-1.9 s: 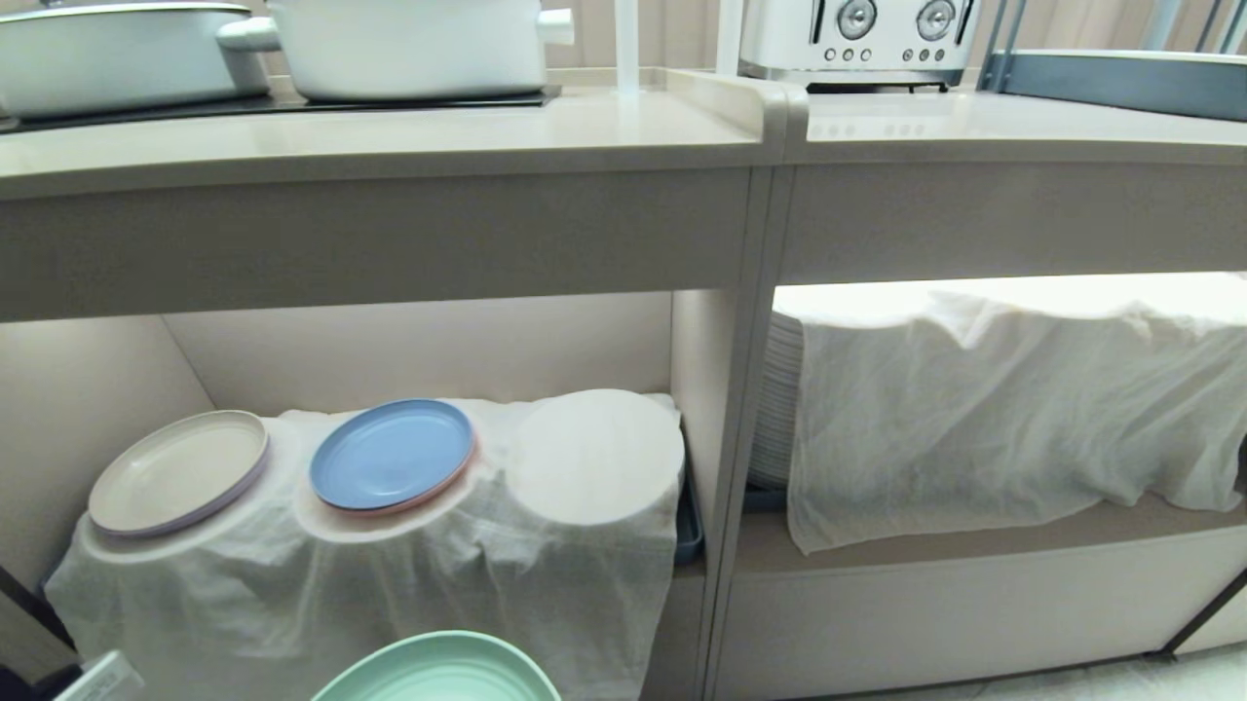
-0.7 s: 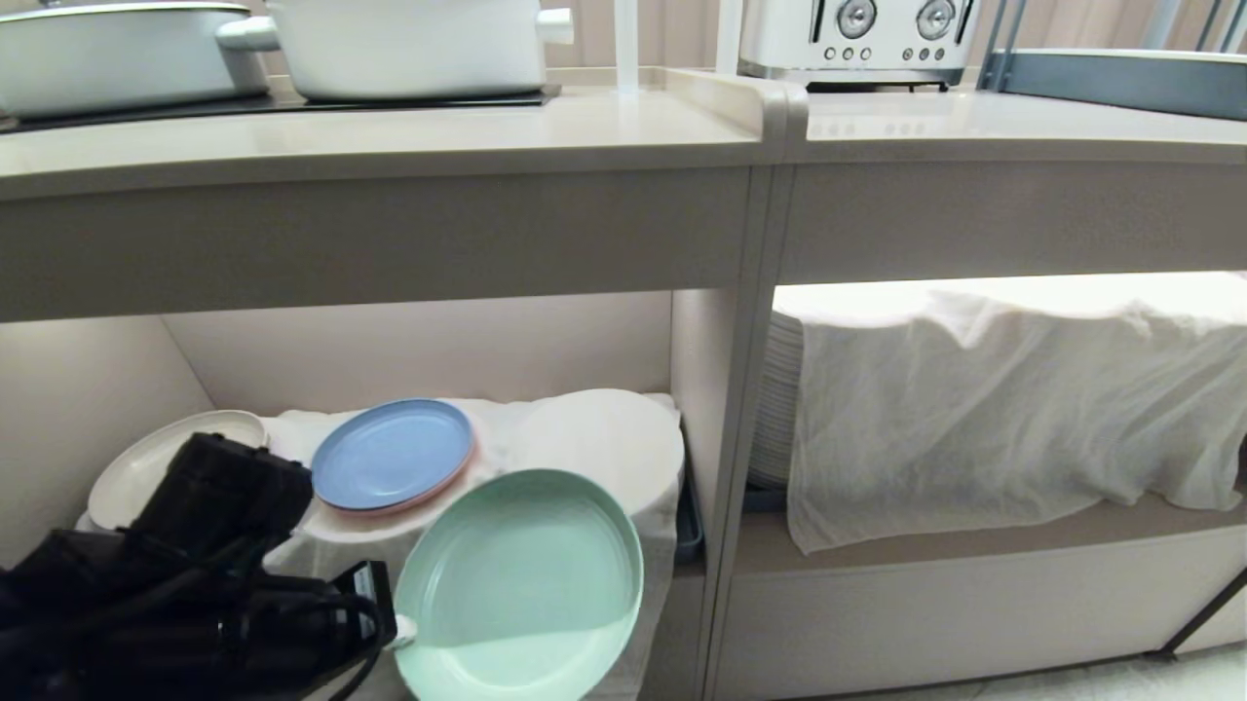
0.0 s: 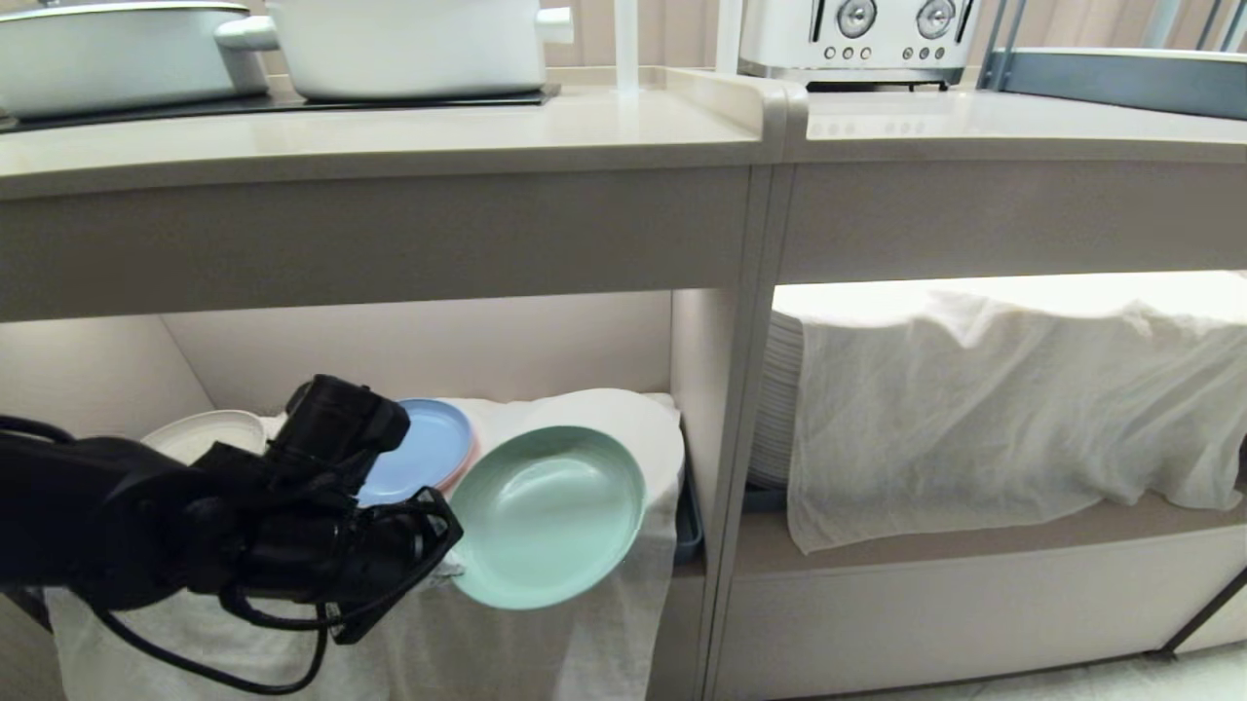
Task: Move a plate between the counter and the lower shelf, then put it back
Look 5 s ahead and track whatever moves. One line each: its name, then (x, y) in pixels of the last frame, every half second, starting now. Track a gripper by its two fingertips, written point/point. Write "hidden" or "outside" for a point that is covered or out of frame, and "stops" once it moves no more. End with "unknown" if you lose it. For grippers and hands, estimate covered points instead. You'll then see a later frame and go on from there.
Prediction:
green plate: (546, 518) (558, 501) (577, 479) (585, 461) (591, 448) stops
robot's left gripper: (455, 574)/(459, 570) (483, 561)/(486, 557) (509, 532)/(511, 528) (523, 505)/(526, 502) (531, 492)/(533, 489) (534, 494)/(536, 491) (540, 486)/(542, 484) (540, 490)/(542, 487) (535, 497)/(546, 483) (517, 513)/(554, 468) (511, 509)/(559, 452)

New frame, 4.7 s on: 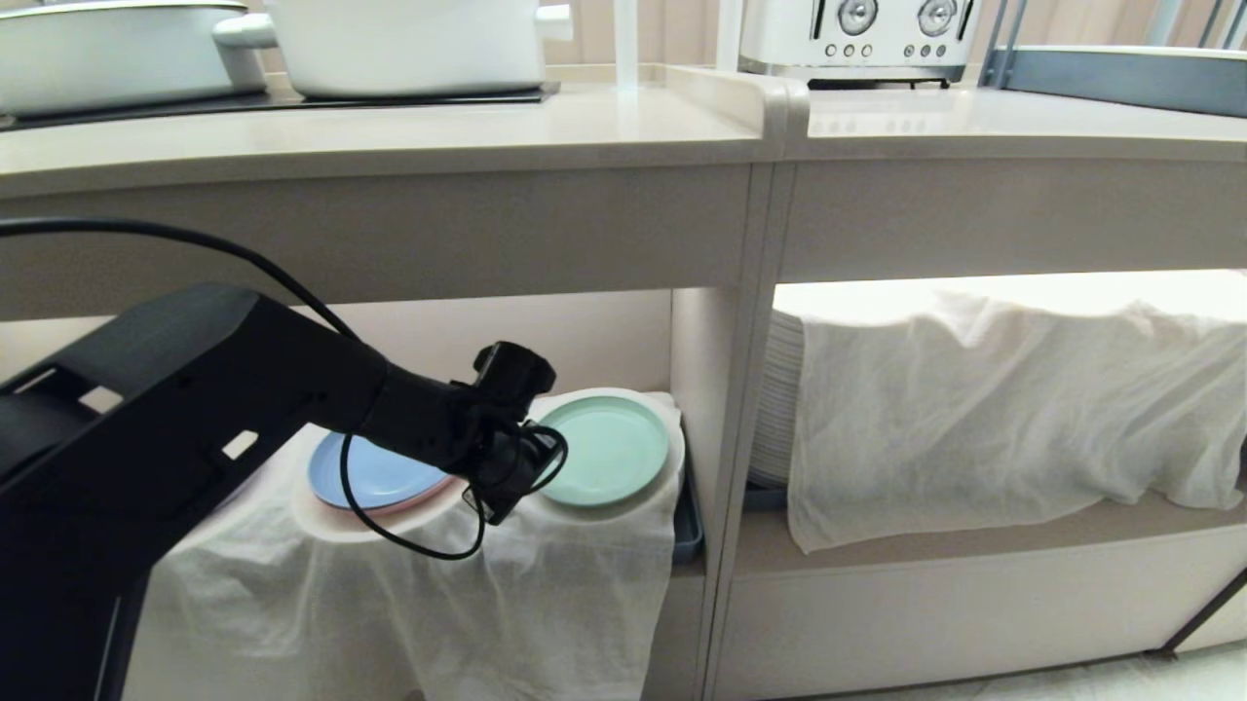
robot's left gripper: (514, 511)/(557, 458) (508, 510)/(559, 450) (484, 554)/(546, 488) (444, 600)/(519, 524) (396, 641)/(464, 577) (393, 628)/(395, 626) (328, 646)/(331, 644) (248, 651)/(252, 649) (183, 653)/(187, 652) (119, 694)/(123, 693) outside

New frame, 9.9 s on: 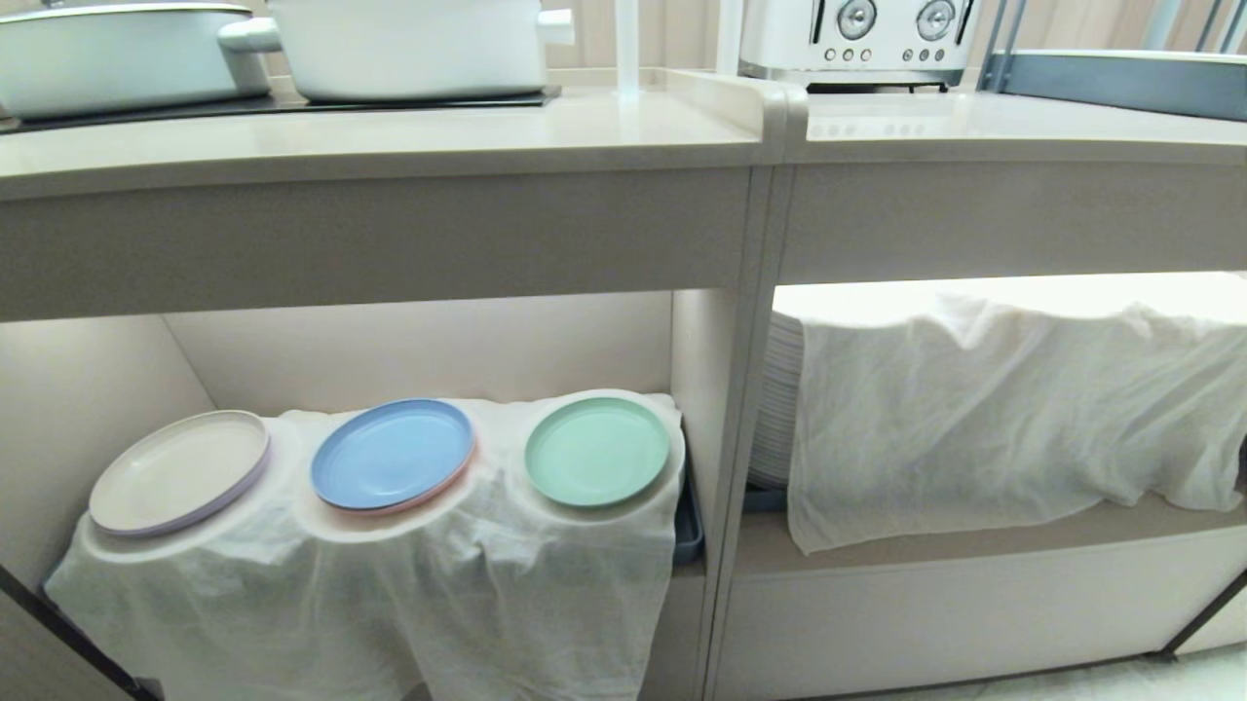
robot's left gripper: outside outside outside (434, 625)/(436, 627) (474, 586)/(477, 586) (539, 545)/(541, 544) (532, 542)/(564, 527) (517, 536)/(577, 499) (523, 526)/(588, 479) (521, 517)/(583, 468) (533, 496)/(591, 445)

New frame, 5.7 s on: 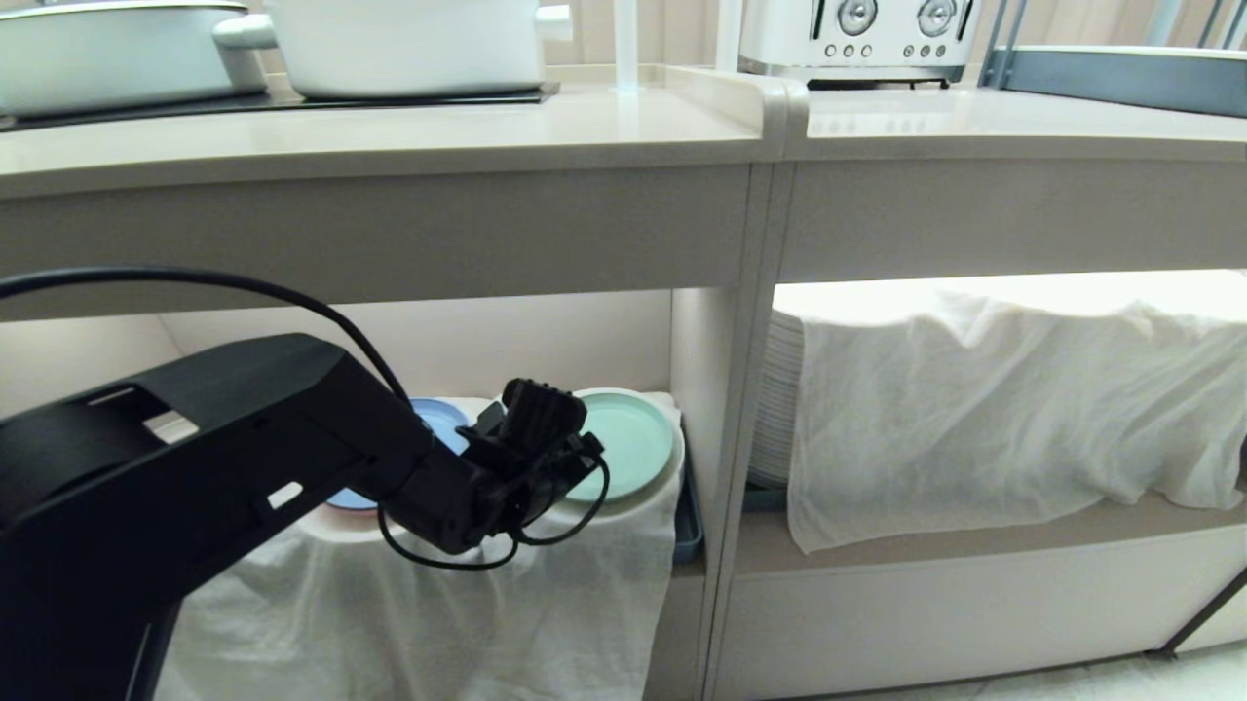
green plate: (604, 446) (604, 446) (604, 446) (604, 446) (604, 446) (606, 447) (614, 448) (617, 452) (606, 466) (595, 479) (586, 489)
robot's left gripper: (541, 495)/(599, 444) (541, 492)/(598, 442) (540, 495)/(598, 448) (532, 502)/(594, 457) (535, 502)/(588, 464) (553, 491)/(571, 478) (559, 486)/(563, 483) (551, 471)/(555, 468) (540, 482)/(544, 478) (521, 514)/(525, 510) (510, 513)/(514, 509)

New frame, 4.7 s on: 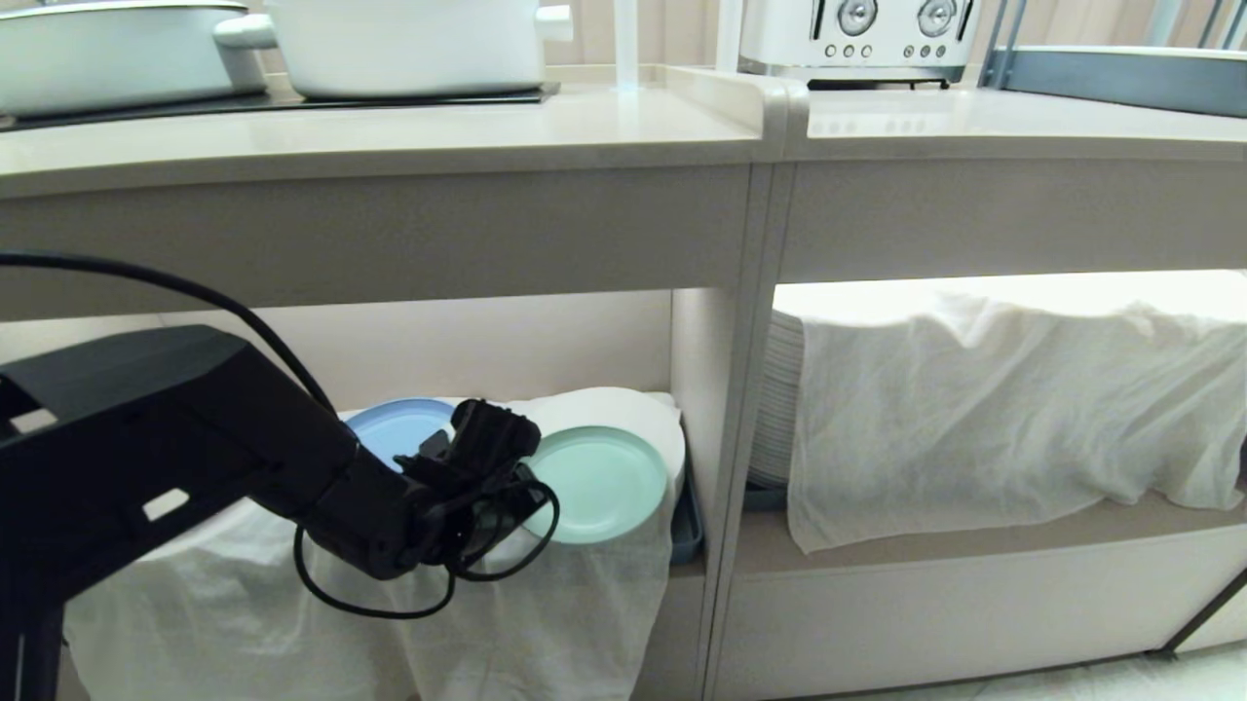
green plate: (590, 485) (582, 493) (566, 505) (543, 527) (499, 575) (459, 618) (449, 646) (443, 656) (439, 653) stops
robot's left gripper: (516, 514)/(520, 510) (502, 520)/(507, 516) (485, 535)/(490, 531) (457, 558)/(462, 553) (404, 603)/(409, 598) (350, 659)/(357, 653) (340, 686)/(347, 680) outside outside/(326, 699) (324, 698)/(330, 693) (327, 696)/(334, 690)

